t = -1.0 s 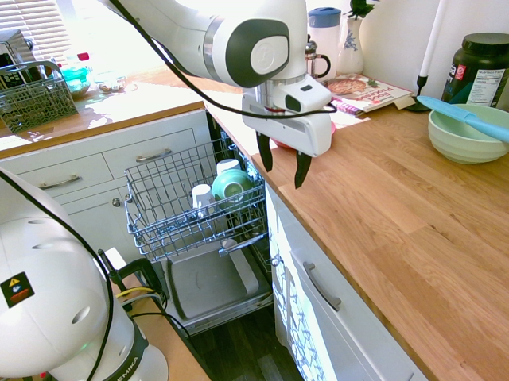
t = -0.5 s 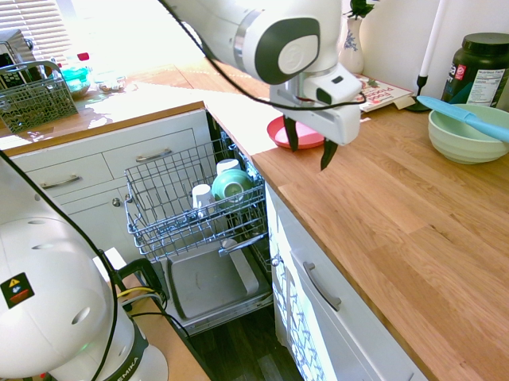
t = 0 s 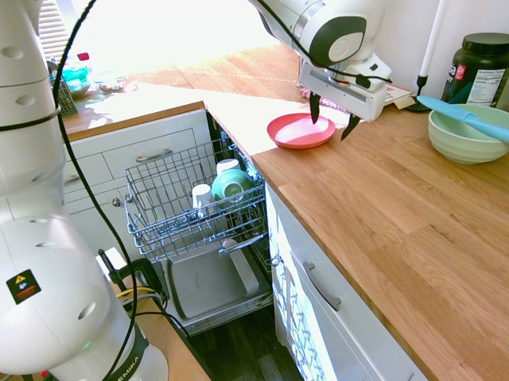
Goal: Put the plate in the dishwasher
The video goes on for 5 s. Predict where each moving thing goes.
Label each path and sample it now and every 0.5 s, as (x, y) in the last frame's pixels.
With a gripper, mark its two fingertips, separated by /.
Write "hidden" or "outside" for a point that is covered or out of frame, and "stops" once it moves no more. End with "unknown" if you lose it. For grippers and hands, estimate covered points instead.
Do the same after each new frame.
red plastic plate: (301, 131) (301, 131) (301, 131) (297, 130) (293, 129) (290, 128) (288, 107) (237, 96) (186, 124) (175, 166) (167, 174)
robot gripper: (314, 125)/(341, 141) (309, 128)/(336, 144) (304, 131)/(331, 146) (307, 133)/(326, 144) (311, 135)/(321, 141) (314, 134)/(317, 139) (316, 97)/(319, 101) (253, 72)/(256, 75) (191, 97)/(194, 98) (176, 140)/(180, 140) (161, 149)/(166, 149)

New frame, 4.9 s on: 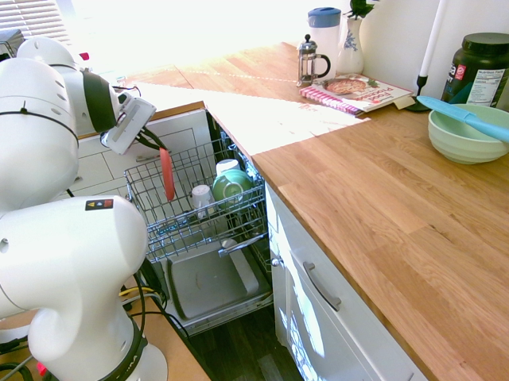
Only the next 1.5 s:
robot gripper: (161, 149)/(166, 149) (160, 149)/(168, 144) (158, 149)/(170, 138) (156, 149)/(172, 133)

